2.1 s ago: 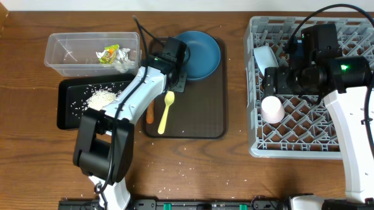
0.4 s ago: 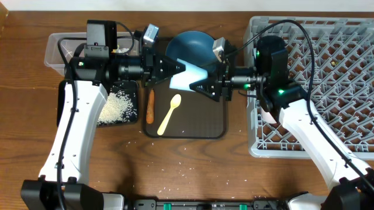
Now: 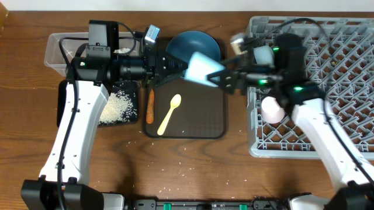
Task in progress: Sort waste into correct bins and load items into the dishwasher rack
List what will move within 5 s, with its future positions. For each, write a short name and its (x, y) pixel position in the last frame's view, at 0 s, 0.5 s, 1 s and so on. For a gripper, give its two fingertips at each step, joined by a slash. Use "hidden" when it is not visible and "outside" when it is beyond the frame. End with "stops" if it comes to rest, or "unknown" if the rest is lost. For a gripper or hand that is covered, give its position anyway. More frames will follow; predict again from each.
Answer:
light blue cup: (203, 69) (273, 92) (309, 106) (306, 119) (301, 121) stops
orange carrot: (150, 107) (150, 107) (150, 107) (150, 107) (150, 107) (150, 107) (150, 107) (150, 107) (150, 108) (122, 104) (102, 103)
robot's left gripper: (183, 72)/(187, 66) (165, 78)/(177, 73) (156, 88)/(169, 85) (155, 92)/(168, 88) (155, 92)/(168, 89) (145, 91)/(159, 88) (143, 99)/(156, 98) (145, 108)/(158, 108) (151, 113)/(154, 113) (120, 93)/(124, 92) (101, 105)/(105, 101)
robot's right gripper: (209, 76)/(215, 68) (278, 89)/(295, 93) (302, 106)/(325, 112) (298, 110)/(322, 117) (293, 103)/(319, 110) (247, 67)/(272, 67) (230, 73)/(255, 73) (231, 74)/(256, 73) (231, 74)/(257, 73) (230, 72)/(256, 71) (196, 75)/(220, 69)

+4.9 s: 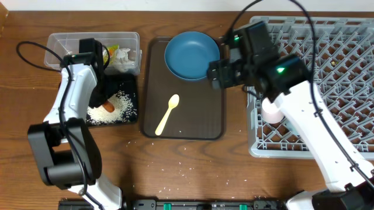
orange carrot: (102, 100) (103, 111) stops
yellow plastic spoon: (167, 114) (167, 114) (167, 114) (167, 114) (172, 111) (186, 101) (286, 56) (307, 74) (311, 86) (315, 99) (315, 101)
robot's left gripper: (101, 102)/(104, 100) (96, 109)/(104, 101) (80, 98)/(89, 86) (75, 105)/(91, 83) stops
robot's right gripper: (206, 73)/(231, 68) (170, 85)/(191, 80) (156, 104)/(173, 101) (158, 117)/(173, 113) (163, 112)/(163, 112) (188, 95)/(188, 95) (297, 55)/(297, 55) (317, 74)/(317, 74) (325, 104)/(325, 104) (324, 100)/(325, 101) (301, 73)/(317, 88)

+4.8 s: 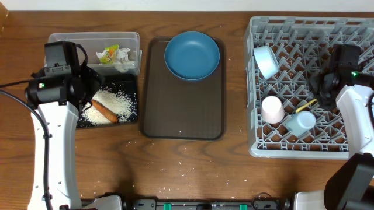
dark blue plate: (192, 56) (192, 56) (192, 56) (189, 62) (191, 65) (218, 40) hidden hidden hidden hidden (343, 62)
robot's right gripper: (318, 87)/(325, 98) (265, 41)/(291, 49) (206, 58)/(233, 57) (207, 66)/(219, 68) (213, 69)/(213, 69) (262, 33)/(262, 33) outside outside outside outside outside

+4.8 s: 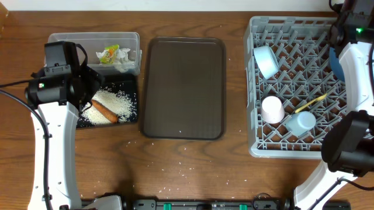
dark blue plate: (347, 60) (337, 65) (326, 71) (319, 77) stops
robot's right gripper: outside outside (330, 37)/(340, 28) (298, 34)/(325, 12) (281, 43)/(319, 23) (262, 87)/(293, 71) (275, 69)/(314, 50) (261, 113)/(293, 98) (258, 126)/(288, 115) stops

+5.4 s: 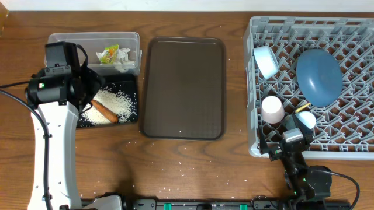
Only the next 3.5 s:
robot's left gripper: (74, 110)/(93, 84) (74, 94)/(104, 79) (87, 117)/(117, 109) (89, 119)/(120, 113) (96, 122)/(126, 117) stops

